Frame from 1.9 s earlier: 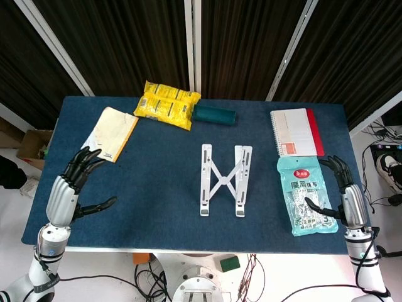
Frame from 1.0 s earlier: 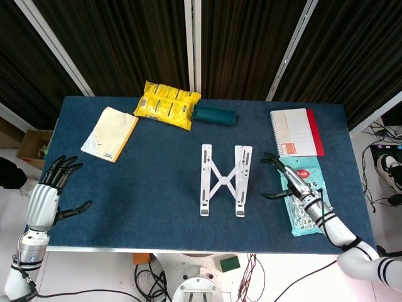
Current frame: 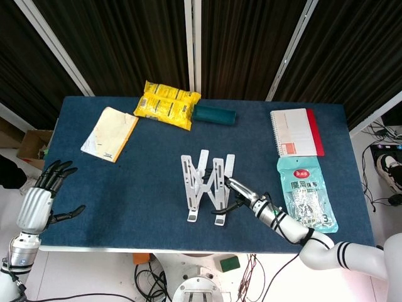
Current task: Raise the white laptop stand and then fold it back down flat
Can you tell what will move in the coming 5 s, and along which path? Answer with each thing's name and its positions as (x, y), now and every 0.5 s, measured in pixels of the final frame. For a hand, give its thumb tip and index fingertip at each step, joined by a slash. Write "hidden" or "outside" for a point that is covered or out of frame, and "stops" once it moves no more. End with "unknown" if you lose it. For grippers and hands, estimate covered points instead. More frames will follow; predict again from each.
left robot hand: (85, 206)/(77, 169) (106, 209)/(107, 171) (120, 210)/(127, 173) (129, 208)/(136, 172) (151, 210)/(161, 173) (176, 215)/(189, 177) (193, 223)/(207, 183) (195, 232)/(209, 194) (191, 227)/(204, 189) (189, 231)/(202, 193) (180, 229)/(191, 192)
right robot hand: (211, 212)/(203, 177) (218, 234)/(204, 197) (222, 247)/(206, 209) (230, 241)/(216, 202) (253, 230)/(240, 185) (273, 224)/(262, 172) (277, 222)/(267, 172) (278, 220)/(268, 172) (278, 220)/(268, 172) (280, 219)/(270, 171) (268, 226)/(257, 179)

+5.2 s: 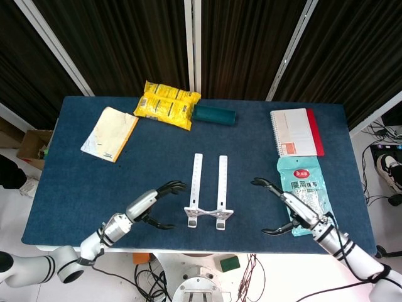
left robot hand: (175, 226)/(186, 190) (123, 214)/(129, 175) (117, 206)/(122, 168) (122, 191)/(131, 154) (149, 180)/(165, 147) (173, 178)/(193, 148) (183, 181)/(201, 149) (189, 183)/(204, 150) (187, 182)/(200, 147) (175, 176)/(185, 139) (119, 171)/(115, 130)
right robot hand: (261, 230)/(251, 182) (218, 225)/(210, 180) (222, 186)/(229, 143) (245, 185)/(254, 153) (243, 202)/(236, 190) (239, 207)/(228, 197) (233, 207)/(222, 196) (228, 205)/(217, 193) (223, 204)/(212, 191) (217, 205)/(200, 189) (209, 205)/(191, 196)

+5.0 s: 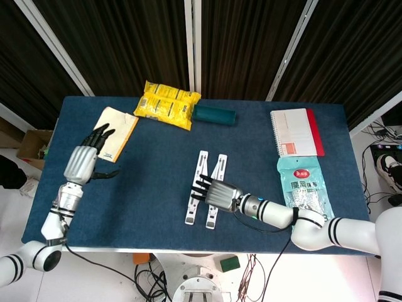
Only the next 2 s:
left robot hand: (119, 171)/(115, 130) (104, 175)/(94, 134) (101, 176)/(90, 135) (85, 175)/(73, 133) (37, 195)/(23, 153)
right robot hand: (209, 205)/(191, 196) (206, 199)/(190, 191) (202, 198)/(190, 189) (200, 194)/(180, 181) (295, 184)/(289, 144)

